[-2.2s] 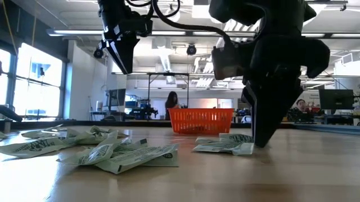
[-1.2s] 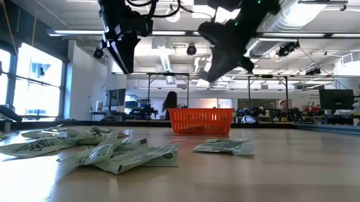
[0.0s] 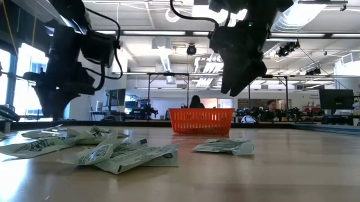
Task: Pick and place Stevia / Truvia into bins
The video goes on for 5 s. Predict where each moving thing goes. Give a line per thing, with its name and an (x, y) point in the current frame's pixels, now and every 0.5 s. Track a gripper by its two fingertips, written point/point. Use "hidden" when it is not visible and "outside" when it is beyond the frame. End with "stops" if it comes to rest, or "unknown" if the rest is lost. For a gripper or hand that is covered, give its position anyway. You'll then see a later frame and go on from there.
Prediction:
pale green sweetener packet: (52, 130) (52, 130) (51, 131) (51, 130) (52, 130) (56, 126) (80, 118) (135, 113) (190, 108) hidden hidden
pale green sweetener packet: (227, 142) (227, 142) (227, 142) (227, 142) (227, 142) (227, 142) (227, 142) (227, 142) (227, 142) (223, 140) (219, 139)
robot's left gripper: (48, 116)/(57, 120) (46, 124)/(56, 128) (44, 127)/(54, 131) (46, 124)/(54, 127) (45, 127)/(52, 131) (50, 131)/(52, 132) (82, 96)/(83, 96) (178, 81)/(179, 80) (185, 103)/(189, 100) (141, 76)/(148, 73) (121, 70)/(127, 68)
robot's right gripper: (223, 93)/(230, 97) (220, 94)/(229, 98) (220, 94)/(228, 98) (220, 94)/(228, 98) (220, 95)/(228, 98) (219, 95)/(228, 98) (220, 94)/(228, 95) (272, 86)/(280, 86) (267, 79)/(268, 86) (242, 123)/(239, 124) (232, 154)/(234, 149)

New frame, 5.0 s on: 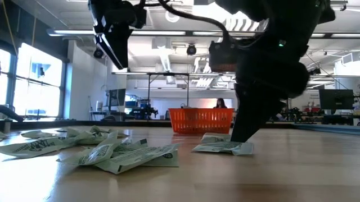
pale green sweetener packet: (219, 139) (213, 126) (209, 105) hidden hidden hidden hidden hidden hidden hidden hidden
pale green sweetener packet: (66, 131) (66, 131) (66, 131) (67, 131) (70, 130) (92, 120) (163, 76) hidden hidden hidden hidden
pale green sweetener packet: (225, 148) (225, 148) (225, 148) (225, 148) (225, 148) (225, 148) (225, 148) (225, 148) (225, 148) (214, 148) (197, 144)
robot's left gripper: (121, 70)/(127, 68) (107, 72)/(113, 73) (52, 91)/(62, 93) (56, 119)/(67, 122) (68, 130)/(77, 133) (95, 124)/(96, 124) (168, 77)/(169, 76) (191, 95)/(196, 90) (143, 88)/(146, 86) (119, 78)/(120, 76) (109, 80)/(109, 79)
robot's right gripper: (232, 154)/(234, 149) (206, 103)/(206, 104) (208, 101)/(212, 103) (196, 94)/(215, 104) (196, 94)/(215, 104) (194, 85)/(212, 95) (264, 83)/(280, 84) (258, 77)/(269, 84) (242, 103)/(240, 115) (242, 142)/(237, 138) (219, 161)/(223, 156)

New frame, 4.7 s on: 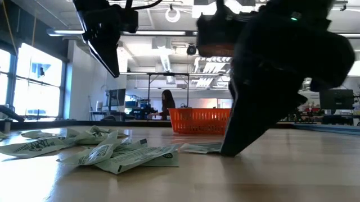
pale green sweetener packet: (206, 148) (191, 142) (202, 111) hidden hidden hidden hidden hidden hidden hidden hidden
pale green sweetener packet: (39, 135) (39, 135) (39, 135) (39, 135) (40, 135) (44, 134) (101, 110) (169, 98) hidden hidden hidden
robot's left gripper: (117, 77)/(119, 75) (96, 81)/(97, 82) (52, 102)/(58, 102) (15, 107)/(21, 106) (36, 130)/(49, 128) (43, 140)/(53, 140) (91, 122)/(92, 122) (181, 84)/(182, 84) (180, 103)/(185, 98) (117, 83)/(120, 80) (79, 81)/(80, 81)
robot's right gripper: (228, 161)/(228, 150) (209, 154)/(209, 153) (203, 90)/(203, 90) (207, 101)/(215, 100) (201, 100)/(216, 98) (202, 95)/(215, 91) (213, 52)/(227, 51) (253, 64)/(265, 63) (264, 75)/(267, 86) (213, 84)/(203, 107) (144, 132)/(158, 130)

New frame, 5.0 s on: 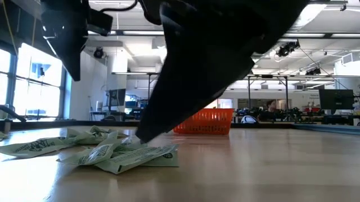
pale green sweetener packet: (135, 158) (147, 152) (162, 109) (198, 88) hidden hidden hidden hidden hidden hidden (195, 109)
pale green sweetener packet: (154, 158) (167, 158) (181, 152) (183, 151) stops
robot's left gripper: (79, 81)/(80, 81) (77, 79)/(77, 80) (80, 79)/(79, 80) (79, 78)/(79, 80) (47, 105)/(47, 108) (71, 107)/(69, 106) stops
robot's right gripper: (144, 132)/(158, 130) (167, 165)/(178, 156) (174, 107)/(175, 107) (214, 74)/(214, 73) (198, 100)/(209, 98) (202, 89)/(204, 87) (187, 99)/(188, 99) (183, 110)/(183, 110) (190, 111)/(190, 111) (185, 118)/(185, 118) (206, 120)/(206, 120)

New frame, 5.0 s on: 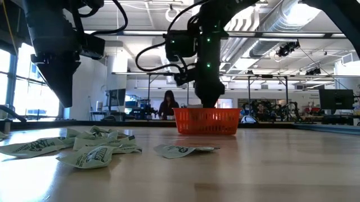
orange plastic basket: (207, 121) (206, 121) (206, 121) (206, 121) (207, 121) (208, 121) (213, 121) (220, 121) (227, 121) (230, 121) (232, 121)
robot's right gripper: (206, 120)/(206, 120) (197, 113)/(197, 113) (186, 94)/(186, 94) (180, 101)/(180, 101) (189, 107)/(189, 107) (188, 117)/(188, 117) (198, 115)/(198, 115) (207, 117)/(207, 117) (213, 110)/(213, 110) (234, 108)/(234, 108) (243, 119)/(243, 119)

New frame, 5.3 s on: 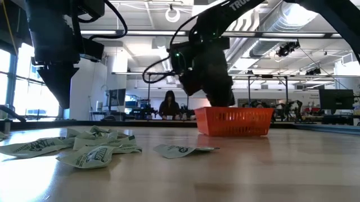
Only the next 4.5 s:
robot's right gripper: (221, 119)/(221, 119) (223, 122)/(223, 122) (205, 109)/(205, 109) (201, 99)/(201, 99) (194, 106)/(194, 106) (221, 106)/(221, 106) (210, 114)/(210, 114) (219, 117)/(219, 117) (210, 98)/(210, 98) (211, 92)/(205, 95)

